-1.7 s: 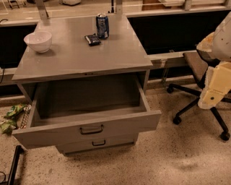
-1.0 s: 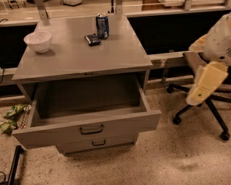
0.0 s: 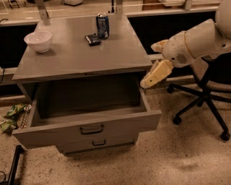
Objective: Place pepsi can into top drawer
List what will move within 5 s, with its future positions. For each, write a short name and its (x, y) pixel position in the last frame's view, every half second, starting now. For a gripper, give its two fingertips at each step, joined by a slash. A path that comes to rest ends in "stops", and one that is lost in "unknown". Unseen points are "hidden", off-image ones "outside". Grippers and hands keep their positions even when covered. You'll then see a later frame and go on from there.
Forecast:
robot gripper with yellow fingers: (142, 85)/(152, 47) (138, 82)/(150, 47) (130, 72)/(145, 42) (121, 59)/(138, 34) (117, 52)/(135, 29) (113, 46)/(130, 25) (103, 38)/(121, 20) (96, 33)/(115, 17) (94, 31)/(111, 17) (92, 28)/(106, 16) (94, 25)/(101, 17)

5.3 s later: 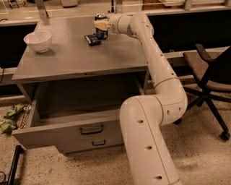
blue pepsi can: (101, 27) (104, 27) (107, 29) (110, 33) (112, 36) (115, 35) (117, 34) (119, 39) (119, 47) (115, 50) (110, 57)
robot gripper with yellow fingers: (95, 23)/(99, 18) (98, 23)/(102, 17) (101, 26)/(105, 19) (104, 29)/(109, 22) (107, 34)/(111, 25) (110, 33)/(114, 24) (113, 32)/(116, 22) (114, 37)/(118, 26) (114, 45)/(118, 34) (110, 49)/(114, 37) (106, 55)/(109, 43)

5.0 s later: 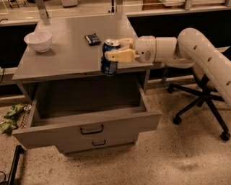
blue pepsi can: (110, 57) (103, 74) (100, 82) (99, 86) (97, 89) (94, 93) (91, 99) (90, 102) (87, 103) (87, 105) (86, 108)
robot gripper with yellow fingers: (106, 55)/(109, 43) (98, 74)/(102, 60) (95, 82)/(99, 68) (94, 87)/(97, 72) (91, 90)/(95, 76) (89, 95)/(92, 80) (86, 102)/(89, 87) (84, 104)/(87, 89) (82, 106)/(85, 91) (81, 109)/(85, 92) (80, 115)/(84, 92)

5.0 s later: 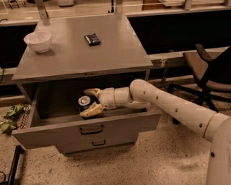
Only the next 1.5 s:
robot gripper with yellow fingers: (80, 115)/(84, 92) (86, 109)/(92, 87) (92, 104)/(101, 83) (96, 100)/(106, 80)

